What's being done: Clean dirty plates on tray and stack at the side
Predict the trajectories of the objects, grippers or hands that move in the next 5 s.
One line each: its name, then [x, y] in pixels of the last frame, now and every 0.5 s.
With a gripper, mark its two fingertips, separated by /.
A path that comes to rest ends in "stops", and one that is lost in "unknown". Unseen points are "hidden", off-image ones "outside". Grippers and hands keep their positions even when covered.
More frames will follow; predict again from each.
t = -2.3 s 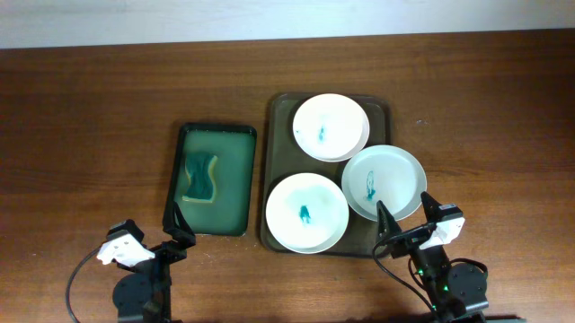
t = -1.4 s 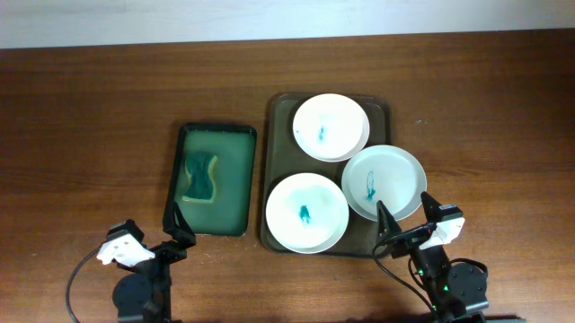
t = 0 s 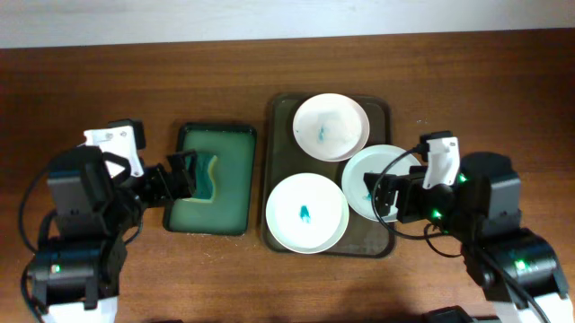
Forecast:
green and yellow sponge: [199, 177] [199, 179] [202, 189] [298, 173] [359, 175] [374, 188] [366, 180] [327, 185] [221, 165] [210, 188] [211, 187]
pale blue plate: [384, 183] [384, 183] [384, 183] [384, 183] [382, 183] [381, 181] [380, 176] [375, 179] [377, 179] [377, 181] [343, 180]
pinkish white plate: [331, 127] [331, 127] [331, 127] [331, 127] [330, 127] [327, 127] [317, 127] stops
robot's left gripper: [143, 161]/[191, 153] [203, 184]/[210, 183] [200, 179]/[212, 178] [265, 125]/[265, 125] [375, 180]/[375, 180] [367, 180]/[367, 180] [407, 182]/[407, 182] [340, 168]/[340, 168] [240, 136]/[240, 136] [200, 173]/[232, 167] [185, 153]/[229, 147]
robot's right gripper: [365, 174]/[407, 168] [361, 185]/[392, 185] [412, 186]/[437, 194] [406, 181]/[427, 188] [419, 188]/[419, 188] [415, 189]/[415, 189] [418, 190]/[418, 190] [411, 191]/[412, 192] [414, 195]/[415, 195] [415, 195]/[415, 195] [377, 191]/[377, 191]

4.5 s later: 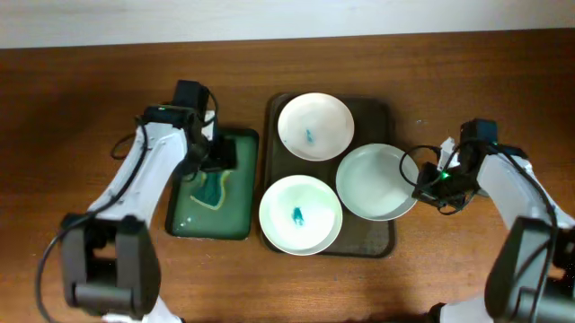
pale blue plate: [377, 181] [343, 180] [310, 180] [306, 175] [306, 174] [306, 173] [333, 169] [446, 159] [458, 167] stops
robot's left gripper: [200, 173]/[232, 167] [185, 153]/[229, 147] [185, 153]/[229, 147] [185, 153]/[229, 147] [185, 153]/[229, 147] [185, 153]/[229, 147] [185, 153]/[229, 147] [185, 153]/[230, 147] [185, 153]/[230, 147] [185, 154]/[230, 147] [184, 158]/[229, 151]
robot's right gripper: [415, 195]/[415, 195] [377, 191]/[377, 191] [349, 176]/[349, 176] [352, 172]/[353, 172] [352, 172]/[353, 172] [352, 172]/[353, 172] [369, 166]/[369, 166] [465, 188]/[466, 188] [471, 179]/[486, 199] [335, 215]/[353, 210] [365, 196]/[365, 196]

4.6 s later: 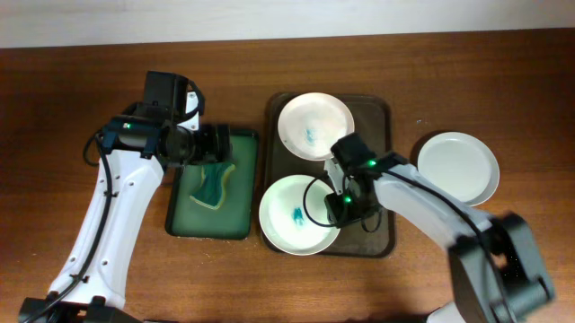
green and yellow sponge: [212, 185] [211, 185] [210, 186] [226, 186] [261, 185] [290, 186] [300, 190] [310, 194] [317, 201] [322, 206] [294, 188]
cream white plate: [300, 214] [313, 207] [325, 200] [327, 192] [318, 185] [312, 182] [315, 189] [318, 196] [319, 195] [320, 192] [319, 187]
pinkish white plate: [315, 127] [315, 127] [315, 127] [315, 123] [315, 115] [314, 109] [311, 109] [308, 109] [310, 109] stops
robot's left gripper: [185, 154]/[230, 148] [189, 159]/[231, 153] [215, 184]/[215, 184] [301, 148]/[302, 148] [337, 194]/[338, 194] [313, 179]/[313, 179] [319, 183]/[319, 183] [330, 189]/[330, 188] [349, 191]/[349, 191] [323, 199]/[323, 199] [311, 181]/[312, 181]
robot's right gripper: [331, 219]/[344, 215] [369, 191]/[370, 191] [370, 192]/[370, 192] [371, 194]/[371, 194] [376, 196]/[376, 196] [358, 186]/[366, 186] [368, 191]/[368, 191] [360, 195]/[360, 195] [362, 193]/[362, 194] [357, 194]/[357, 194] [357, 194]/[357, 194]

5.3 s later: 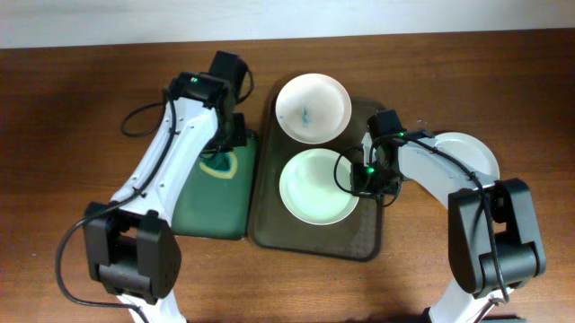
green and yellow sponge: [218, 163] [210, 186] [210, 186] [210, 186] [210, 186] [210, 186] [210, 186] [210, 186] [209, 187] [206, 189] [204, 191]
cream white plate: [319, 187] [319, 179] [327, 167] [352, 164] [377, 162] [402, 160] [439, 165] [458, 168] stops
pinkish white plate: [313, 109] [313, 109] [313, 109] [313, 109] [313, 109] [313, 109] [313, 109] [315, 114] [320, 130] [326, 152] [333, 174]
robot's left gripper: [224, 148]/[224, 148] [185, 155]/[231, 147] [180, 156]/[228, 147] [180, 156]/[228, 147] [180, 156]/[228, 147] [180, 156]/[228, 147] [180, 156]/[228, 147] [180, 156]/[228, 147] [180, 156]/[228, 147] [180, 156]/[228, 147] [201, 154]/[235, 150]
robot's right gripper: [357, 195]/[358, 195] [362, 171]/[362, 171] [366, 166]/[366, 166] [368, 164]/[369, 164] [370, 163]/[371, 163] [443, 170]/[443, 170] [495, 170]/[510, 182] [353, 124]/[374, 123] [355, 164]/[356, 164] [368, 186]/[383, 193] [379, 167]/[403, 170]

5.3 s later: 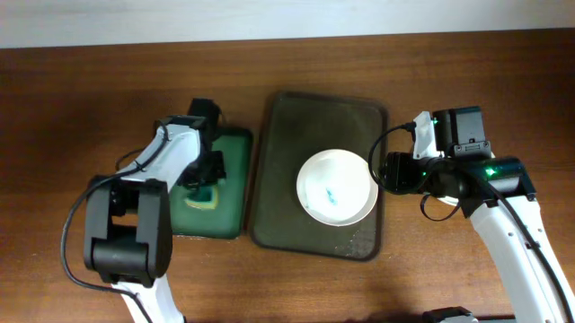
green and yellow sponge: [202, 193] [205, 200] [199, 180] [238, 171] [299, 201] [317, 202] [323, 198] [329, 198] [336, 199] [303, 196] [253, 179]
pinkish white plate: [337, 188] [337, 188] [337, 188] [337, 188] [343, 188] [336, 185] [330, 183] [327, 184] [325, 185] [314, 182] [311, 185]
robot's left gripper: [204, 186]/[214, 185] [208, 184]/[212, 183] [207, 170]/[207, 170] [221, 153]/[221, 153] [320, 195]/[321, 195] [325, 181]/[325, 181] [347, 187]/[348, 187] [294, 174]/[294, 174] [347, 186]/[348, 186] [321, 205]/[321, 205] [259, 168]/[259, 169]
robot's right gripper: [379, 170]/[403, 173] [379, 170]/[403, 173] [379, 171]/[403, 173] [381, 176]/[398, 178] [366, 184]/[374, 185] [373, 180]/[375, 180] [371, 184]/[371, 184] [356, 185]/[356, 185] [360, 186]/[360, 186] [354, 186]/[354, 186] [353, 191]/[353, 191]

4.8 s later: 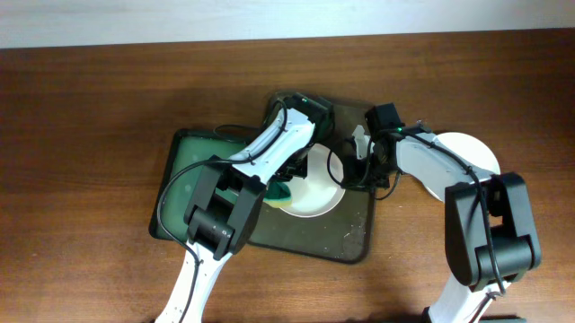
green and yellow sponge: [277, 193] [225, 168] [207, 185] stops
pinkish white plate: [305, 179] [318, 188] [317, 177] [297, 181] [306, 172] [312, 171] [346, 166] [398, 159] [474, 159] [479, 144] [473, 145]
robot's left gripper: [271, 181]/[272, 181] [213, 158]/[213, 158] [170, 162]/[218, 150] stops
robot's right gripper: [346, 187]/[346, 187] [356, 193]/[357, 194] [362, 169]/[363, 169] [341, 175]/[341, 175] [348, 169]/[349, 168] [348, 169]/[349, 168] [383, 157]/[383, 157] [435, 174]/[435, 174] [506, 187]/[515, 200] [488, 161]/[489, 161] [452, 160]/[457, 163]

